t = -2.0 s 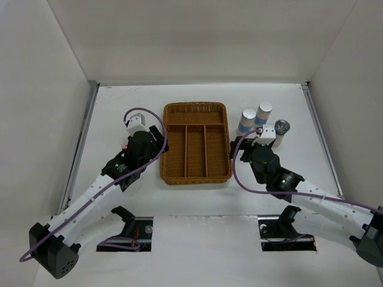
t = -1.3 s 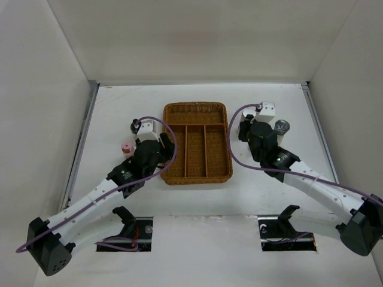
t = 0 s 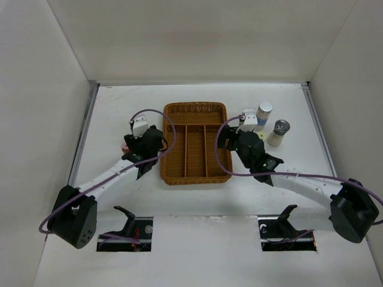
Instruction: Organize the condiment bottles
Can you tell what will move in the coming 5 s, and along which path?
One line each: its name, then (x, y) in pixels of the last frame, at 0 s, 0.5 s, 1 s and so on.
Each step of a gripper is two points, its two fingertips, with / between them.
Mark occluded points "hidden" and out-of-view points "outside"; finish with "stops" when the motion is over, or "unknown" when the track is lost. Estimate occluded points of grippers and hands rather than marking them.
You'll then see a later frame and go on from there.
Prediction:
black-capped white powder bottle: hidden hidden (166, 124) hidden hidden (177, 113) stops
robot's left gripper: (136, 145)/(152, 139) (139, 144)/(153, 140) (158, 112)/(173, 108) (170, 106)/(184, 103) (171, 106)/(189, 103) (140, 113)/(158, 106) (130, 132)/(145, 125) (131, 128)/(146, 121) (133, 126)/(145, 120) (151, 108)/(165, 103) (189, 98)/(204, 97)
robot's right gripper: (217, 133)/(233, 132) (220, 132)/(235, 131) (221, 131)/(237, 131) (224, 131)/(239, 131) (224, 130)/(240, 131) (224, 131)/(240, 131) (223, 132)/(239, 133) (222, 133)/(239, 133) (222, 133)/(238, 133) (222, 133)/(238, 133) (232, 129)/(246, 131)

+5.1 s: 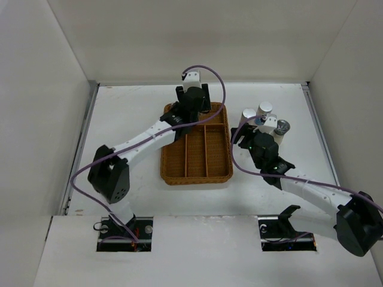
yellow-capped bottle: hidden hidden hidden hidden hidden (257, 142) (237, 128) (217, 115) (212, 115) stops
robot's left gripper: (190, 98)/(205, 97) (190, 105)/(203, 105) (187, 108)/(203, 108) (186, 93)/(207, 91) (193, 130)/(199, 130) (185, 160)/(189, 160) (179, 157)/(183, 157) (176, 157)/(182, 157) (174, 157)/(180, 157) (172, 157)/(179, 156) (160, 147)/(174, 144)
robot's right gripper: (232, 128)/(246, 131) (232, 128)/(247, 130) (233, 127)/(248, 130) (239, 128)/(242, 129) (249, 128)/(264, 132) (251, 131)/(269, 136) (253, 136)/(264, 139) (215, 103)/(226, 104) (210, 106)/(221, 107) (207, 110)/(222, 110) (228, 124)/(230, 124)

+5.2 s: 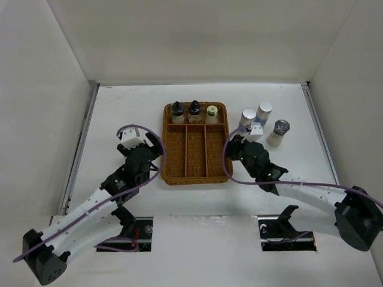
robot's left gripper: (139, 144)/(158, 137) (114, 149)/(131, 139) (121, 147)/(135, 139) (121, 151)/(133, 143) (123, 148)/(133, 142) (153, 125)/(164, 122) (168, 131)/(179, 130) (167, 133)/(185, 131) (169, 143)/(176, 143) (179, 154)/(182, 154) (179, 154)/(183, 154)
robot's right gripper: (224, 142)/(230, 142) (221, 138)/(233, 138) (222, 137)/(235, 137) (222, 138)/(235, 138) (222, 138)/(234, 138) (222, 139)/(234, 139) (224, 137)/(236, 137) (226, 136)/(238, 136) (236, 127)/(241, 128) (243, 117)/(261, 122) (240, 114)/(257, 117)

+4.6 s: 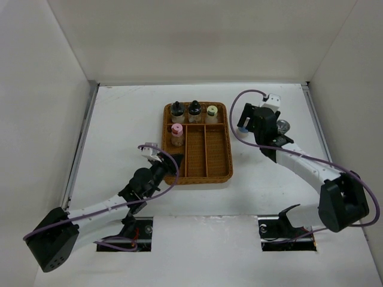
blue-labelled silver-lidded jar: (246, 122) (246, 122) (243, 117) (202, 123) (195, 131) stops
blue-labelled silver-lidded jar: (262, 115) (262, 115) hidden (262, 115) (262, 115) (262, 115) (262, 115) (262, 115) (262, 115) (260, 117) (225, 133)
robot's right gripper: (243, 116)/(261, 120) (240, 113)/(255, 116) (241, 109)/(256, 111) (196, 112)/(211, 110) (188, 124)/(202, 122) (185, 124)/(201, 121) (229, 103)/(233, 103) (260, 99)/(278, 106) (258, 102)/(273, 107) (259, 105)/(272, 109) (224, 112)/(239, 112)

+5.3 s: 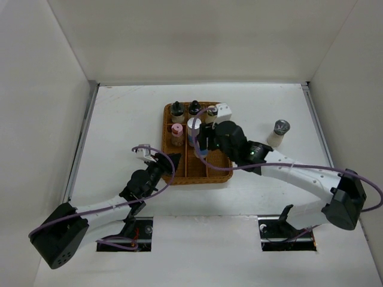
blue-labelled silver-lidded jar: (202, 144) (197, 155) stops
dark-topped salt grinder: (278, 133) (278, 133) hidden hidden (278, 133) (261, 130) (231, 127) (220, 130) (215, 133) stops
robot's left gripper: (174, 153)/(180, 153) (174, 152)/(179, 152) (173, 152)/(179, 152) (174, 153)/(181, 153) (176, 155)/(183, 155) (175, 155)/(183, 155) (174, 155)/(182, 155) (171, 153)/(179, 152) (169, 153)/(177, 153) (161, 144)/(167, 142) (148, 147)/(158, 143)
robot's right gripper: (198, 136)/(212, 132) (190, 147)/(204, 143) (193, 141)/(210, 136) (277, 114)/(295, 124) (273, 122)/(290, 131) (272, 122)/(285, 129) (225, 115)/(240, 116) (210, 127)/(224, 126) (206, 122)/(226, 122) (239, 121)/(258, 127) (239, 128)/(257, 134)

